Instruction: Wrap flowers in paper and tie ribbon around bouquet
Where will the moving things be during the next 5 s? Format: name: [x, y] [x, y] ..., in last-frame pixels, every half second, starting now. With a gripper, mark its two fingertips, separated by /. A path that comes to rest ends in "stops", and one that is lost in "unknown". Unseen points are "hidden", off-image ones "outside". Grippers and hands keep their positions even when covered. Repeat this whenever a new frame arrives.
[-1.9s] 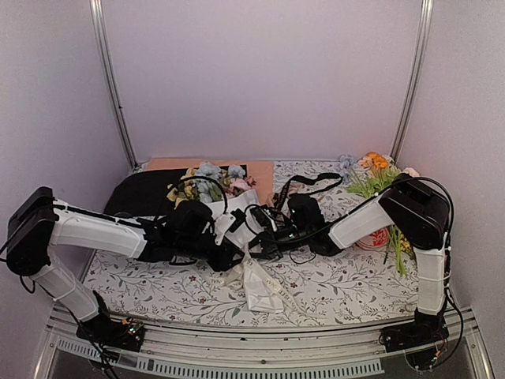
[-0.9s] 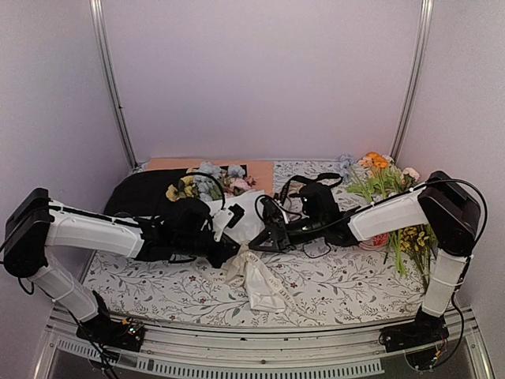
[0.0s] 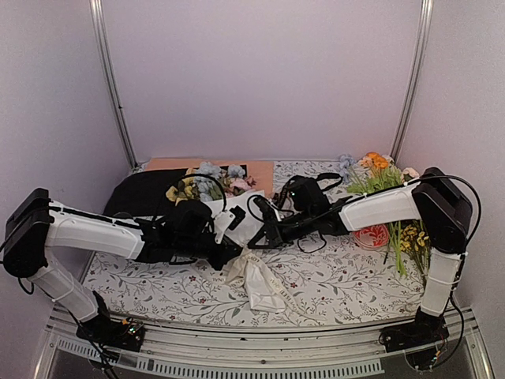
cream printed ribbon: [255, 272] [252, 271] [251, 268] [253, 266] [254, 266] [254, 267] [252, 267] [252, 266] [251, 263] [250, 260] [248, 261]
robot's left gripper: [243, 251]/[243, 251] [237, 250]/[237, 250] [239, 240]/[239, 241] [245, 245]/[245, 245] [246, 244]/[246, 244] [236, 243]/[249, 253] [183, 275]/[207, 279] [192, 270]/[212, 273] [205, 274]/[205, 274] [197, 275]/[198, 275] [182, 275]/[182, 275]
robot's right gripper: [249, 246]/[251, 246] [260, 258]/[260, 258] [269, 268]/[270, 268] [271, 239]/[277, 237] [245, 241]/[249, 239] [248, 242]/[248, 242] [250, 243]/[250, 243] [250, 242]/[250, 242] [255, 232]/[256, 232] [283, 233]/[283, 233] [295, 236]/[295, 236]

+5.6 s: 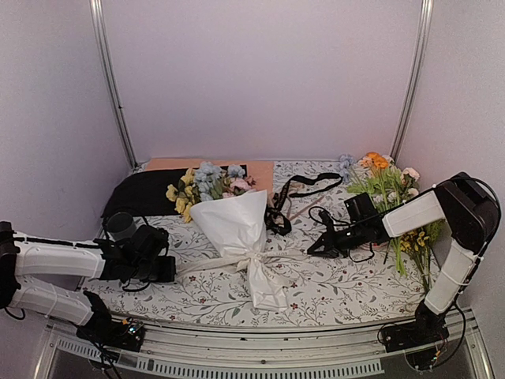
cream printed ribbon: [245, 261] [243, 258] [248, 256] [248, 256] [249, 256] [249, 255] [249, 249] [249, 255] [249, 258] [248, 255] [243, 243]
robot's left gripper: [174, 271]/[174, 271] [172, 264]/[173, 264] [202, 204]/[202, 204] [206, 202]/[207, 202] [204, 204]/[204, 204] [202, 208]/[202, 208] [198, 181]/[198, 181] [203, 196]/[203, 196] [200, 202]/[201, 202] [196, 205]/[196, 205] [191, 205]/[191, 205]
robot's right gripper: [310, 251]/[310, 251] [298, 234]/[298, 234] [298, 284]/[298, 284] [304, 307]/[304, 307] [309, 313]/[309, 313] [308, 313]/[308, 313] [299, 289]/[300, 289] [307, 322]/[307, 322] [308, 326]/[308, 326] [305, 321]/[305, 321] [291, 207]/[292, 207]

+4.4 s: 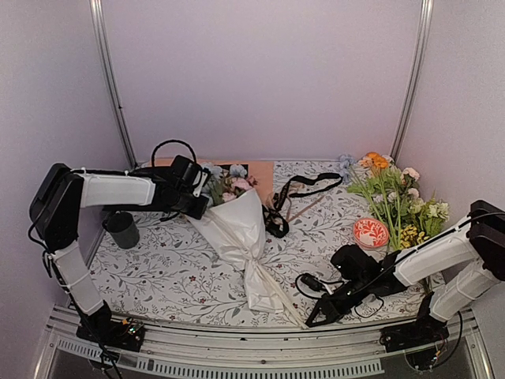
cream printed ribbon: [249, 259] [244, 243] [242, 244] [240, 245] [239, 246] [239, 246] [239, 246] [239, 248] [242, 252] stops
robot's left gripper: [199, 206]/[199, 207] [193, 198]/[193, 198] [192, 226]/[192, 226] [194, 229]/[194, 229] [195, 230]/[195, 230] [195, 230]/[195, 230] [195, 230]/[195, 230] [194, 231]/[194, 231] [195, 235]/[195, 235] [193, 233]/[200, 236] [194, 226]/[207, 236]
robot's right gripper: [308, 327]/[309, 327] [291, 225]/[291, 225] [291, 212]/[294, 212] [269, 235]/[284, 230] [253, 278]/[264, 272] [257, 275]/[257, 275] [255, 276]/[261, 273] [258, 279]/[258, 279] [273, 299]/[273, 299] [290, 332]/[294, 329] [281, 254]/[288, 252]

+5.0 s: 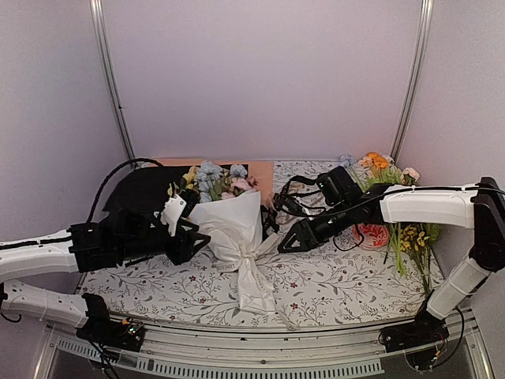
cream printed ribbon: [244, 255] [246, 258] [248, 260] [249, 263] [249, 272] [247, 275] stops
robot's left gripper: [199, 230]/[210, 240] [219, 259]/[232, 277] [226, 268]/[227, 269] [232, 279]/[232, 280] [232, 331]/[233, 332] [222, 348]/[223, 349] [197, 284]/[209, 289] [178, 283]/[206, 289] [200, 278]/[224, 289] [210, 273]/[226, 281] [211, 271]/[211, 271]
robot's right gripper: [279, 252]/[286, 250] [248, 237]/[254, 235] [240, 231]/[246, 231] [236, 234]/[242, 233] [231, 224]/[236, 224] [253, 199]/[261, 200] [273, 227]/[287, 232] [264, 237]/[277, 245] [258, 240]/[269, 247] [258, 240]/[267, 246] [264, 242]/[264, 242]

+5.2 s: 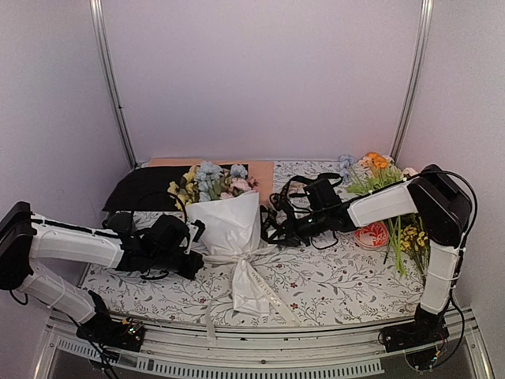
cream printed ribbon: [243, 272] [238, 273] [238, 275] [241, 277] [242, 278] [240, 276] [232, 272] [228, 270] [232, 269] [236, 268] [240, 268]
robot's left gripper: [202, 264]/[202, 264] [194, 252]/[194, 252] [198, 254]/[198, 254] [201, 255]/[201, 256] [202, 256]/[202, 256] [200, 254]/[200, 254] [202, 243]/[202, 243] [227, 213]/[227, 213] [228, 230]/[228, 230] [217, 226]/[217, 226] [192, 252]/[206, 257]
robot's right gripper: [269, 243]/[269, 243] [282, 272]/[282, 273] [295, 281]/[295, 281] [301, 287]/[302, 287] [303, 290]/[303, 290] [297, 270]/[297, 270] [263, 241]/[263, 241] [262, 306]/[262, 306] [268, 319]/[268, 319] [282, 269]/[282, 269] [287, 249]/[296, 250]

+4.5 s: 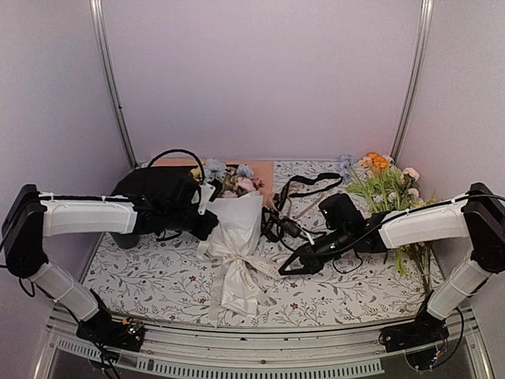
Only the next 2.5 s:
flower bouquet in white paper: [226, 224] [226, 224] [226, 224] [227, 226] [237, 237] [244, 241]
cream printed ribbon: [236, 268] [240, 268] [243, 268] [241, 271] [233, 282] [236, 286]
black printed ribbon: [293, 199] [293, 199] [293, 199] [294, 199] [301, 197] [307, 196]
robot's left gripper: [217, 223]/[217, 224] [195, 254]/[205, 257] [169, 242]/[189, 244] [174, 240]/[192, 239] [203, 244]/[220, 246] [197, 254]/[215, 253]
robot's right gripper: [280, 273]/[280, 273] [287, 250]/[294, 251] [302, 204]/[319, 204] [252, 265]/[266, 260] [237, 301]/[246, 291] [271, 274]/[281, 263]

